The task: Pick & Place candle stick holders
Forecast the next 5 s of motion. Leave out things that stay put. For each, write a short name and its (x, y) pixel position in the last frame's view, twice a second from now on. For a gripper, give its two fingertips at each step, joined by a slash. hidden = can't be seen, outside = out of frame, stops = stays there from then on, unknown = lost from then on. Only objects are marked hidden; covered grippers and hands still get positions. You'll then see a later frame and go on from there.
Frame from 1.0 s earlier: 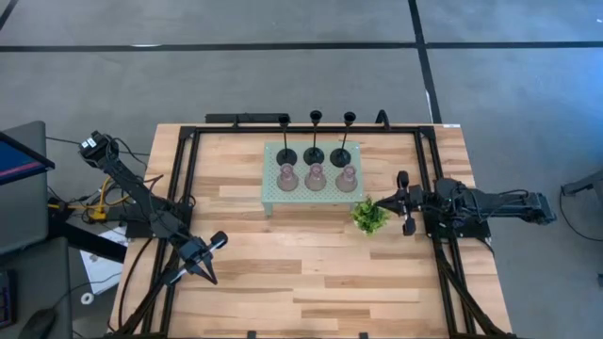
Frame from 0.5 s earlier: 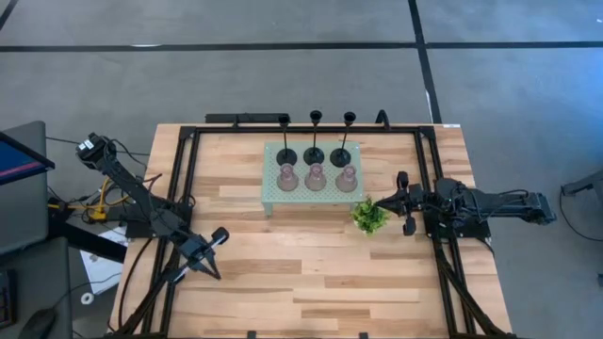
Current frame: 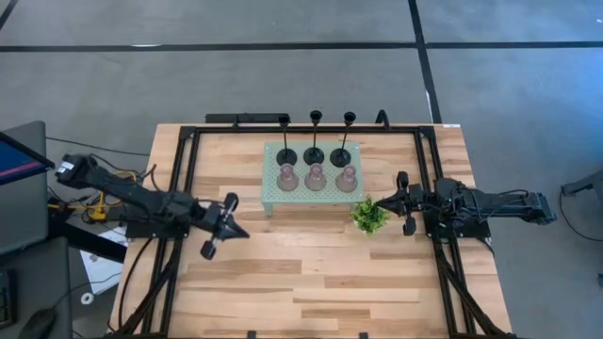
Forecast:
robot's left gripper: (249, 238)/(249, 238) (242, 227)/(242, 227) (234, 222)/(234, 222) (237, 214)/(237, 215) (236, 214)/(236, 214) (240, 211)/(240, 211) stops

